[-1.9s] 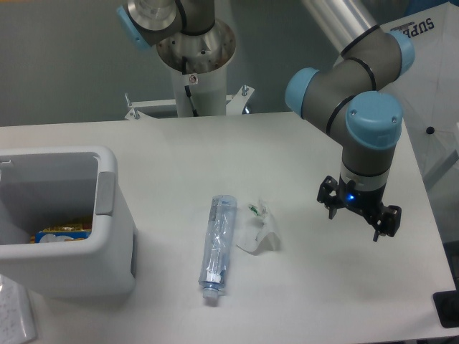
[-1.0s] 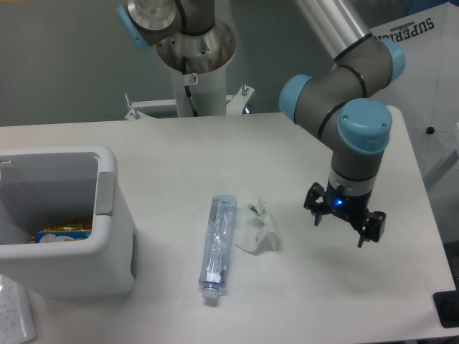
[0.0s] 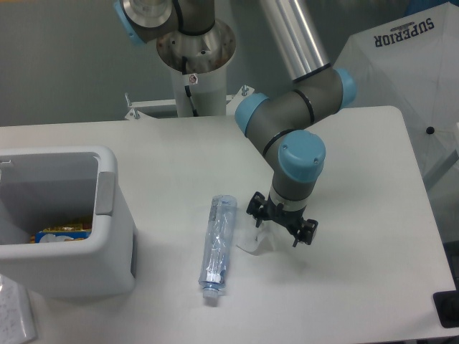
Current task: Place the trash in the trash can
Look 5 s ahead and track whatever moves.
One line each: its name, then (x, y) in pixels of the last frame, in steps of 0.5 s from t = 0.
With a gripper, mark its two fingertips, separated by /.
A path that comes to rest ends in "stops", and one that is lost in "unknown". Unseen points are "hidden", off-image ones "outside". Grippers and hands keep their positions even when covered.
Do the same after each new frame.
crumpled white plastic wrapper: (259, 229) (267, 237) (275, 246) (283, 254) (263, 263) (211, 251) (121, 222) (45, 205) (25, 201) (48, 218) (59, 227)
gripper: (294, 243)/(259, 225) (278, 232)/(271, 229) (275, 235)/(275, 235) (295, 247)/(295, 247) (282, 264)/(282, 264) (224, 261)/(224, 261) (145, 229)/(145, 229) (39, 204)/(39, 204) (54, 217)/(21, 169) (78, 219)/(42, 172) (206, 243)/(159, 205)

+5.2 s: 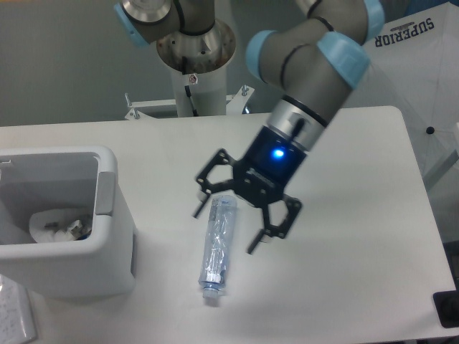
gripper: (250, 250)/(202, 218) (294, 290)/(244, 275) (282, 293)/(235, 284) (264, 301)/(220, 296) (247, 304)/(205, 299) (236, 300)/(196, 294) (228, 299)/(197, 294) (221, 298)/(201, 295) (213, 297)/(208, 296) (209, 298)/(206, 298) (210, 303)/(208, 303)

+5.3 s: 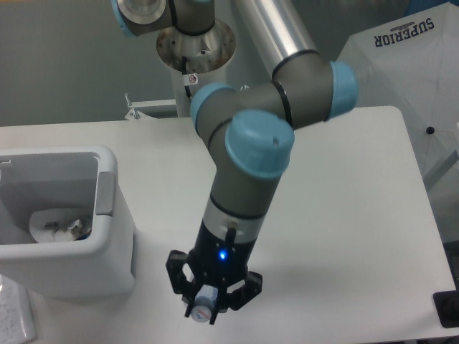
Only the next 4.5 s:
clear plastic bottle: (212, 285) (160, 253) (105, 222) (59, 204) (41, 203) (70, 209) (84, 211) stops
gripper: (202, 317)/(201, 317) (145, 285)/(143, 284) (71, 231)/(70, 230) outside outside (6, 219)/outside (116, 233)/(57, 190) (287, 244)/(229, 221) (378, 252)/(323, 249) (376, 242)/(325, 229)

